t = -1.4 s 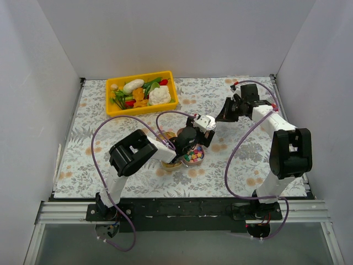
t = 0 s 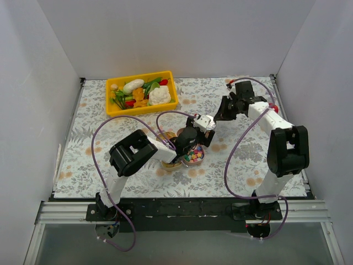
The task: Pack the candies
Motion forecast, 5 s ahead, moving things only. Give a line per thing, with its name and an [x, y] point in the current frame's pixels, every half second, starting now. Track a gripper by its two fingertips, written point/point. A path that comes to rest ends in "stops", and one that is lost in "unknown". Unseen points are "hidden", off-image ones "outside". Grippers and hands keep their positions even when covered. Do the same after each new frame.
robot's left gripper: [199, 125]/[213, 134] [199, 125]/[213, 134] [199, 125]/[213, 134] [199, 125]/[213, 134] [201, 126]/[215, 135] [200, 126]/[214, 135] [199, 126]/[214, 134] [198, 125]/[213, 134] [199, 126]/[213, 136] [199, 129]/[214, 140] [185, 130]/[202, 140]
robot's right gripper: [214, 119]/[214, 119] [215, 120]/[215, 120] [215, 122]/[215, 122] [213, 126]/[215, 127] [213, 122]/[218, 123] [216, 123]/[216, 123] [215, 123]/[215, 123] [213, 125]/[213, 125] [210, 133]/[210, 133] [213, 125]/[220, 128] [220, 120]/[229, 124]

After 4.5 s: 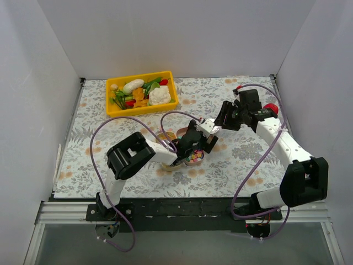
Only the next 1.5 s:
robot's left gripper: [199, 129]/[214, 140] [182, 127]/[200, 137] [138, 119]/[158, 118] [124, 129]/[141, 123]
robot's right gripper: [213, 124]/[222, 126] [220, 120]/[230, 124] [231, 119]/[244, 124] [236, 126]/[251, 132]

